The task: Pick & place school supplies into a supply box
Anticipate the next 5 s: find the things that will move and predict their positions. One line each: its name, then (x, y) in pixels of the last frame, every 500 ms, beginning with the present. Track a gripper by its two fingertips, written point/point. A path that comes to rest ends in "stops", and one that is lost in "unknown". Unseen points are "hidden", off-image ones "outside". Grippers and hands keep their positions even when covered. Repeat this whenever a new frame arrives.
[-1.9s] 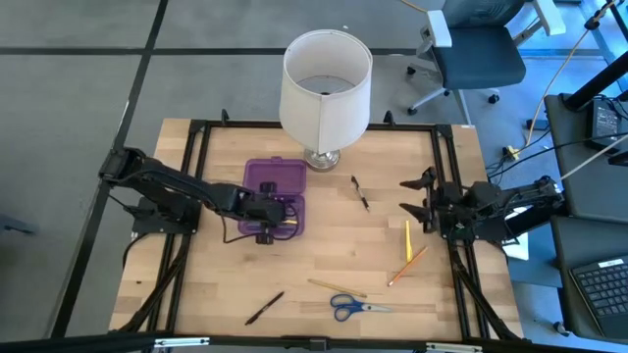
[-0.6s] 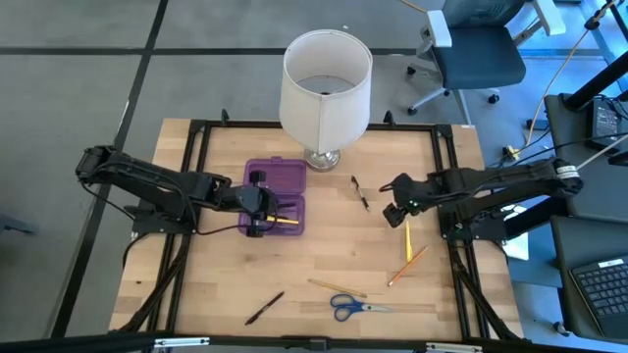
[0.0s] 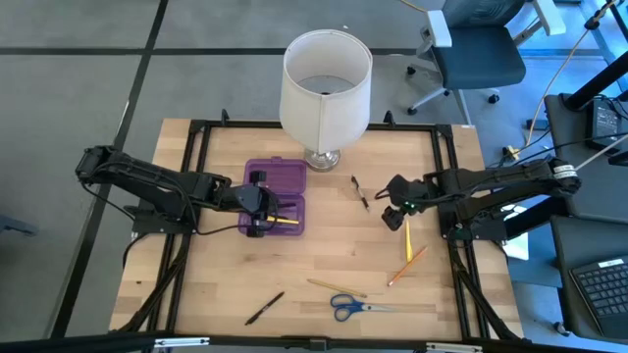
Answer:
yellow mechanical pencil: (408, 241) (408, 241) (408, 241) (408, 241) (408, 241) (408, 240) (403, 235) hidden (322, 228) (308, 228) (304, 226)
orange pencil: (407, 267) (407, 267) (407, 267) (407, 267) (407, 267) (410, 269) (417, 277) stops
robot's left gripper: (280, 203)/(280, 209) (281, 203)/(281, 208) (281, 203)/(281, 208) (281, 203)/(281, 208) (281, 203)/(281, 208) (281, 203)/(281, 208) (286, 207)/(287, 212) (301, 215)/(300, 221) (305, 220)/(302, 231) (305, 219)/(302, 231) (305, 220)/(304, 225)
robot's right gripper: (383, 216)/(394, 206) (393, 220)/(408, 214) (401, 237)/(416, 230) (399, 250)/(415, 244) (400, 252)/(411, 249) (405, 248)/(408, 247) (381, 238)/(383, 237) (335, 236)/(336, 234) (320, 234)/(320, 231) (307, 233)/(307, 231) (305, 232)/(305, 230)

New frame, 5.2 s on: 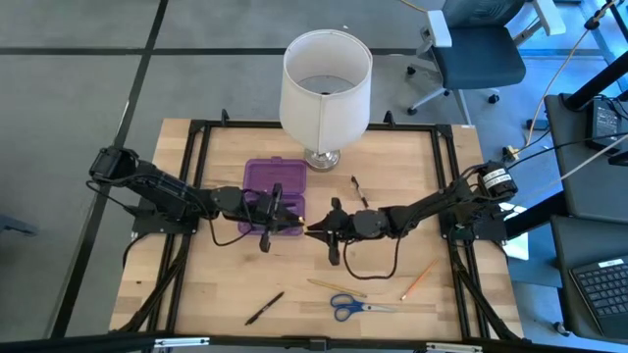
yellow mechanical pencil: (303, 226) (301, 225) (287, 213) (279, 215) (274, 219) (271, 222) stops
black and silver pen: (360, 193) (360, 193) (360, 193) (360, 193) (360, 193) (360, 193) (360, 193) (358, 194) (355, 195) (349, 199) (336, 207)
robot's left gripper: (304, 222)/(304, 223) (303, 223)/(303, 224) (291, 213)/(291, 214) (285, 211)/(285, 211) (282, 214)/(282, 215) (281, 217)/(281, 220) (280, 217)/(280, 222) (285, 213)/(284, 219) (284, 213)/(284, 219) (291, 205)/(291, 211) (302, 224)/(301, 230)
robot's right gripper: (305, 232)/(305, 230) (310, 241)/(312, 230) (323, 224)/(328, 214) (342, 201)/(350, 191) (357, 197)/(367, 189) (361, 201)/(370, 193) (360, 202)/(369, 194) (363, 206)/(368, 201) (366, 203)/(366, 202) (350, 211)/(350, 210) (324, 216)/(324, 214)

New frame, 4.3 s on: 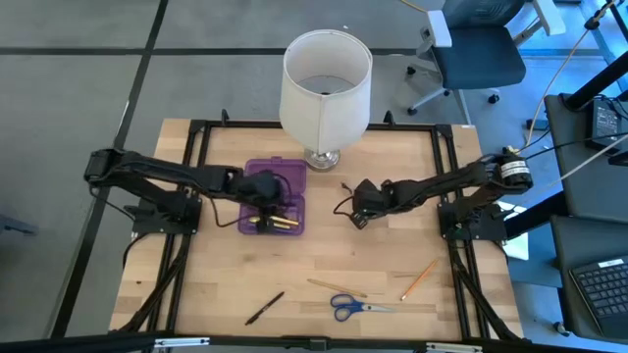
black and silver pen: (354, 195) (341, 204) (328, 212) (315, 221) (308, 223) (300, 225) (296, 224) (287, 217) (275, 215) (272, 220) (275, 224)
robot's left gripper: (284, 204)/(285, 210) (301, 217)/(301, 223) (303, 221)/(302, 229) (300, 214)/(297, 228) (300, 211)/(297, 223) (299, 214)/(298, 221) (299, 217)/(298, 220) (301, 217)/(300, 220) (281, 209)/(282, 211) (279, 213)/(279, 215) (279, 215)/(279, 218)
robot's right gripper: (362, 205)/(363, 204) (326, 219)/(327, 218) (322, 220)/(322, 218) (317, 226)/(317, 224) (307, 229)/(307, 227) (301, 229)/(302, 227) (303, 235)/(304, 227) (331, 249)/(332, 237) (352, 267)/(352, 256) (359, 268)/(360, 257) (379, 275)/(379, 265)

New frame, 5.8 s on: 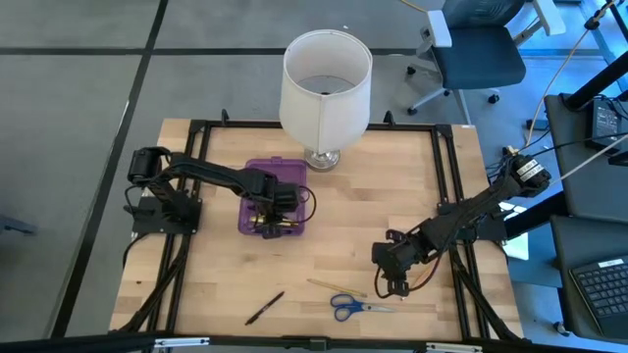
robot's left gripper: (278, 218)/(278, 221) (284, 215)/(284, 219) (285, 210)/(285, 214) (285, 209)/(285, 212) (285, 208)/(285, 211) (285, 205)/(285, 208) (285, 205)/(285, 208) (285, 205)/(285, 208) (286, 207)/(286, 210) (318, 221)/(317, 225) (321, 223)/(316, 233)
robot's right gripper: (383, 277)/(383, 268) (407, 289)/(404, 279) (404, 298)/(401, 288) (405, 296)/(401, 287) (403, 296)/(400, 287) (402, 295)/(398, 287) (399, 294)/(398, 293) (398, 295)/(398, 294) (377, 283)/(377, 282) (373, 255)/(373, 254) (365, 255)/(365, 253)

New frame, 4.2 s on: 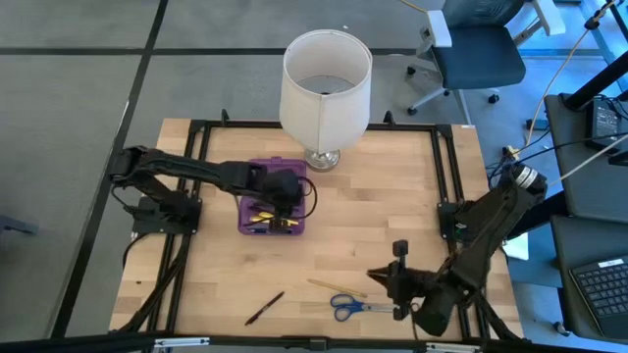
orange pencil: hidden hidden hidden (342, 229) (327, 221) (326, 221) (323, 221) (298, 216) (280, 215) (274, 216) (272, 218)
robot's left gripper: (299, 208)/(298, 211) (320, 222)/(319, 227) (321, 223)/(315, 238) (323, 215)/(320, 230) (323, 216)/(320, 229) (321, 222)/(321, 223) (321, 223)/(321, 224) (299, 215)/(299, 216) (275, 214)/(275, 215) (269, 219)/(269, 219) (269, 218)/(269, 220)
robot's right gripper: (369, 273)/(369, 271) (376, 248)/(377, 246) (361, 244)/(361, 242) (333, 229)/(333, 227) (317, 220)/(317, 218) (317, 220)/(317, 218) (317, 228)/(317, 218) (327, 226)/(330, 208) (338, 258)/(333, 241) (339, 262)/(335, 245) (349, 265)/(348, 250)

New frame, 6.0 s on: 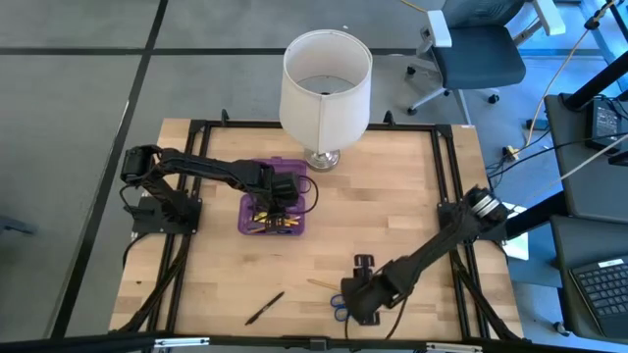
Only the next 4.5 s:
yellow wooden pencil: (337, 288) (337, 288) (337, 288) (337, 287) (338, 284) (338, 285) (338, 285) (338, 285) (338, 282) (342, 264)
robot's right gripper: (355, 298)/(355, 284) (364, 297)/(365, 284) (364, 297)/(366, 284) (365, 294)/(367, 286) (366, 292)/(366, 290) (365, 291)/(365, 289) (364, 292)/(365, 288) (364, 289)/(364, 288) (361, 282)/(361, 281) (366, 270)/(366, 268)

